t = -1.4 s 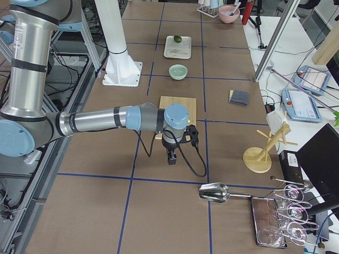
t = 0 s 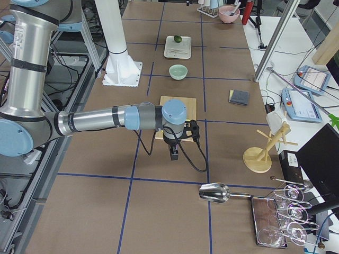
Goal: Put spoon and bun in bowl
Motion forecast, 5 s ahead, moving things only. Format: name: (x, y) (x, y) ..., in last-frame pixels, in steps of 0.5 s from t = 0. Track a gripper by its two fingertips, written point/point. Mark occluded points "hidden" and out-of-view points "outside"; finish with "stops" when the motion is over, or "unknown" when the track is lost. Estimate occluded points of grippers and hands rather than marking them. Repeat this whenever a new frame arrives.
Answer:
white spoon: (179, 52) (179, 52) (179, 52) (179, 52) (179, 52) (179, 52) (179, 53) (182, 59) (183, 65) (183, 69) (183, 70)
robot's left gripper: (190, 5)/(186, 6) (186, 25)/(182, 27) (182, 40)/(179, 44) (180, 48)/(178, 52) (180, 49)/(178, 53) (179, 51)/(179, 52) (181, 53)/(181, 54) (184, 60)/(184, 61) (183, 64)/(183, 65) stops
robot's right gripper: (170, 139)/(173, 156) (169, 134)/(172, 152) (167, 133)/(171, 151) (166, 134)/(170, 151) (166, 134)/(170, 151) (166, 135)/(170, 152) (166, 135)/(170, 152) (166, 135)/(170, 152) (166, 135)/(169, 152) (166, 136)/(169, 153) (169, 131)/(170, 148)

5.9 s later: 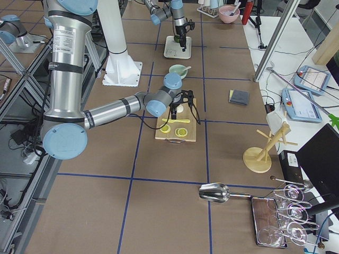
round white bun: (180, 108) (180, 108) (180, 108) (180, 108) (180, 108) (179, 96) (179, 82) (179, 72) (178, 72) stops
robot's left gripper: (185, 50)/(184, 52) (185, 49)/(183, 51) (184, 48)/(183, 51) (184, 48)/(183, 51) (184, 48)/(183, 51) (184, 48)/(183, 50) (186, 40)/(184, 43) (188, 30)/(186, 33) (188, 30)/(186, 33) (188, 30)/(186, 33) (188, 21)/(185, 24)
robot's right gripper: (174, 104)/(174, 118) (176, 100)/(176, 112) (177, 100)/(177, 112) (177, 102)/(178, 113) (178, 105)/(178, 112) (178, 104)/(178, 108) (180, 85)/(179, 89) (178, 67)/(177, 71) (178, 65)/(176, 70) (178, 62)/(175, 72) (179, 75)/(175, 87)

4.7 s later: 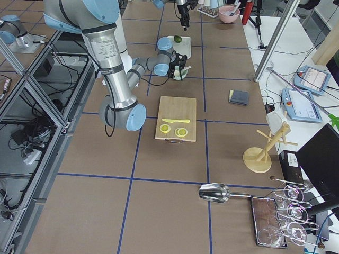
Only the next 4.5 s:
robot's left gripper: (187, 27)/(185, 30) (188, 14)/(184, 17) outside/(188, 2) outside outside stops
robot's right gripper: (178, 66)/(174, 77) (182, 87)/(179, 99) (183, 111)/(183, 126) (177, 136)/(179, 153) (173, 146)/(176, 163) (175, 142)/(179, 159) (174, 143)/(177, 160) (172, 146)/(174, 164) (170, 147)/(172, 165) (170, 148)/(172, 166)

